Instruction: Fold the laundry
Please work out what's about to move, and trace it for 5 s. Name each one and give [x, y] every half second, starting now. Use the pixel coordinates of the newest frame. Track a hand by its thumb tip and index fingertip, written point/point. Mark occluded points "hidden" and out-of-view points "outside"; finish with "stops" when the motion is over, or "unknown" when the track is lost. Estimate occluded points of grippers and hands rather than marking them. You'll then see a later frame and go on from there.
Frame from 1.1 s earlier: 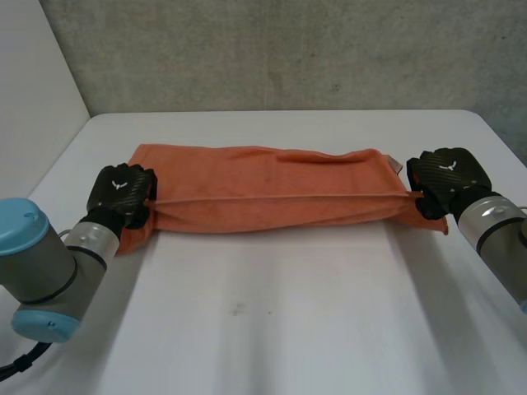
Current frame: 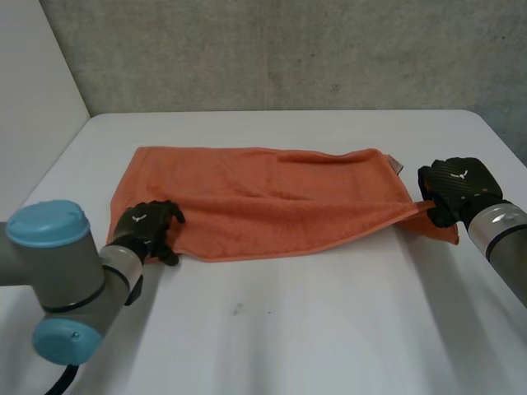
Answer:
orange towel: [268, 203] [272, 195] [276, 209] [281, 223] [284, 230] [282, 217] [284, 217] [303, 221] [317, 224] [268, 230] [270, 228]
left hand: [174, 261]/[182, 221] [154, 230]/[156, 207] [139, 225]/[144, 203] [123, 219]/[131, 199] [117, 206]/[127, 182] [141, 183]/[154, 131] [143, 226]/[156, 159] [141, 248]/[153, 175] [140, 235]/[147, 158] [184, 225]/[199, 147] [176, 240]/[184, 167]
right hand: [431, 212]/[427, 197] [431, 213]/[427, 198] [435, 216]/[426, 200] [438, 219]/[424, 202] [437, 214]/[420, 193] [425, 192]/[413, 157] [446, 236]/[434, 202] [492, 237]/[487, 220] [317, 174]/[292, 134] [291, 222]/[268, 156] [342, 215]/[327, 173]

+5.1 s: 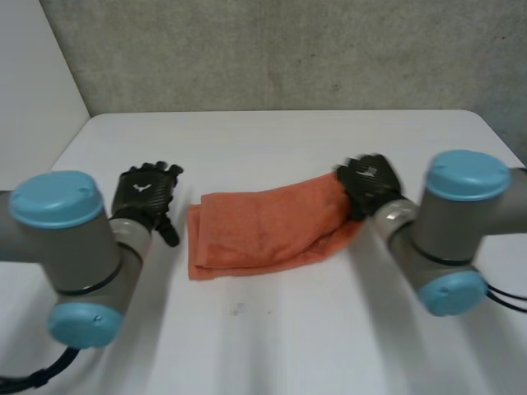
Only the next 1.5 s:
orange towel: [270, 228] [231, 228] [234, 232] [236, 232]
left hand: [175, 243]/[181, 170] [161, 246]/[166, 171] [194, 234]/[200, 162] [193, 250]/[201, 180]
right hand: [352, 213]/[339, 177] [216, 248]/[194, 207] [261, 224]/[241, 160] [275, 222]/[254, 162]

